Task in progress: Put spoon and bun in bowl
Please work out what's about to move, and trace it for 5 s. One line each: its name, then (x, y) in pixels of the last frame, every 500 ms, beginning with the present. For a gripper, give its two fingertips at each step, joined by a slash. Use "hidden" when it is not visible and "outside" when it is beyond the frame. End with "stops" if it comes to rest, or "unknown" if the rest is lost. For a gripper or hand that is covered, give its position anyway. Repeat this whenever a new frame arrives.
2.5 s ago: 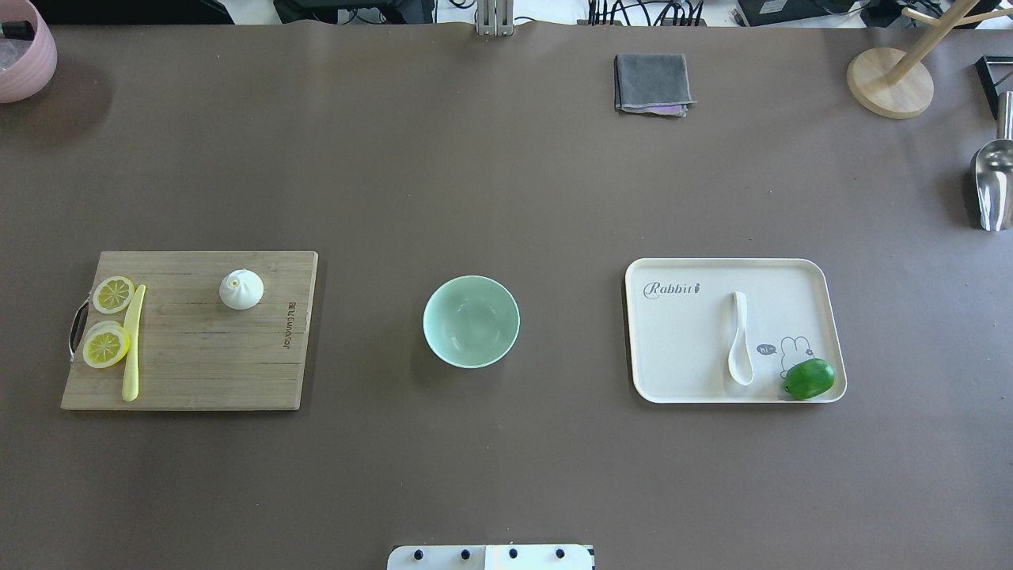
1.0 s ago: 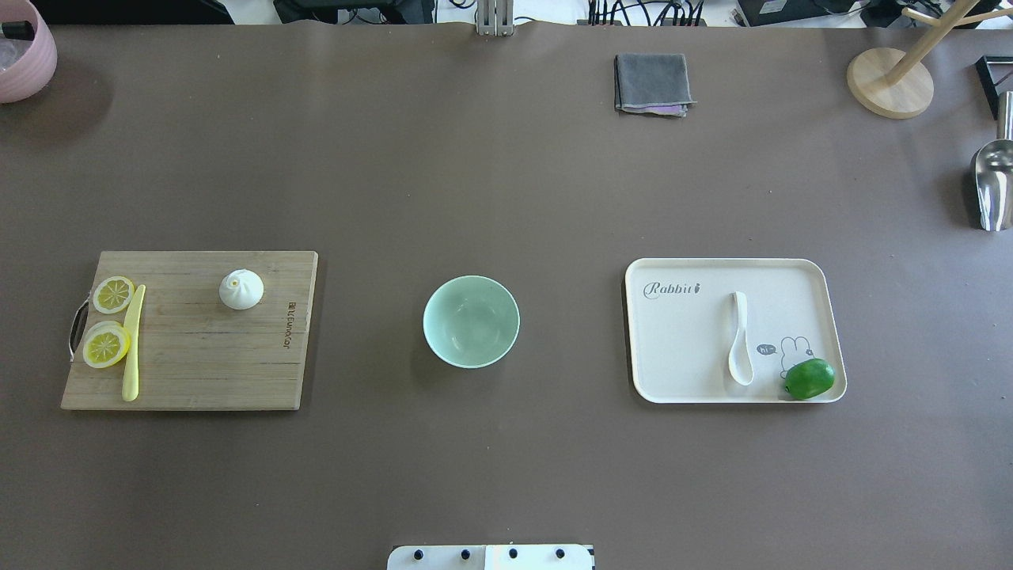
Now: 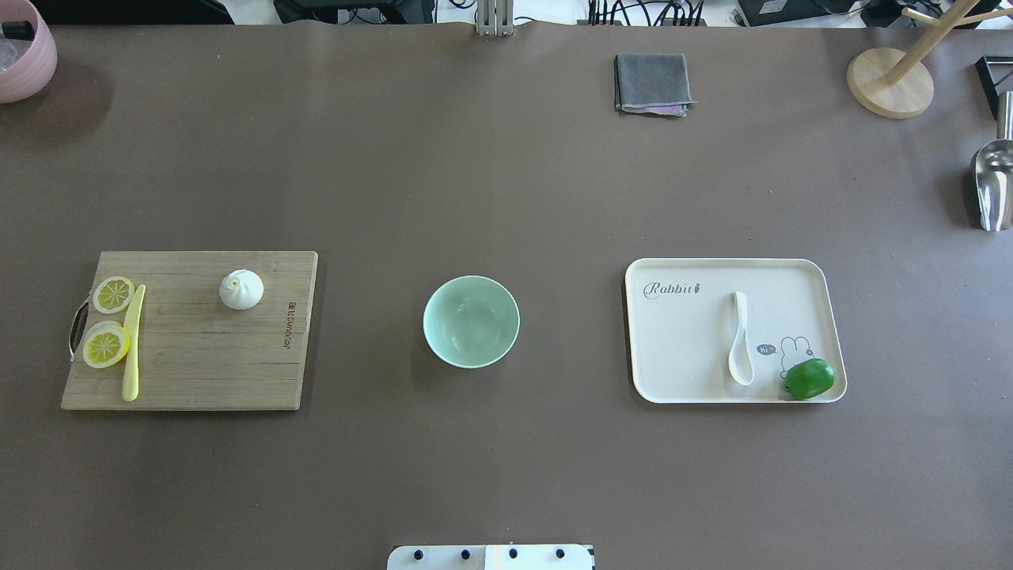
white ceramic spoon: (741, 339) (741, 339) (741, 339) (741, 339) (741, 339) (741, 339) (741, 339) (741, 339) (745, 344) (706, 323) (608, 285)
robot's left gripper: outside outside outside (19, 212)/(77, 217) (104, 222)/(163, 224) (156, 240)/(215, 241) (173, 246)/(230, 247) (177, 247)/(234, 247) (183, 246)/(240, 246) (192, 252)/(249, 251) (208, 269)/(262, 269)
robot's right gripper: outside outside outside (982, 242)/outside (862, 241)/(916, 240) (793, 265)/(848, 267) (748, 305)/(798, 309) (724, 320)/(764, 323) (733, 330)/(746, 331) (707, 312)/(716, 313) (602, 261)/(611, 265)

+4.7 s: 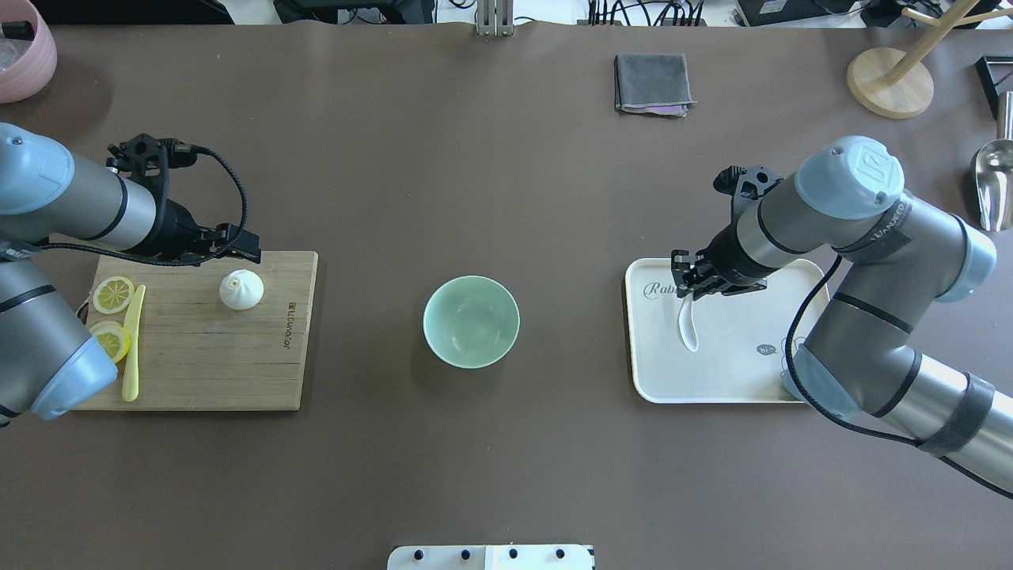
white ceramic spoon: (687, 312) (560, 286) (491, 293) (479, 305) (483, 314) stops
white steamed bun: (241, 288) (241, 288) (241, 288) (241, 288) (254, 287) (314, 270) (393, 275) (457, 312) stops
robot's left gripper: (198, 259)/(254, 258) (211, 273)/(265, 273) (223, 288)/(276, 290) (222, 295)/(269, 297) (239, 298)/(254, 298) (295, 275)/(298, 275) (409, 284)/(411, 284) (428, 295)/(444, 295) (249, 232)/(303, 237) (30, 196)/(84, 213) outside
robot's right gripper: (679, 293)/(689, 295) (554, 257)/(563, 262) (491, 269)/(500, 275) (477, 252)/(509, 279) (482, 222)/(529, 263) (519, 212)/(567, 252) (619, 204)/(672, 241) (698, 185)/(753, 218) (832, 190)/(893, 214) (997, 203)/outside outside

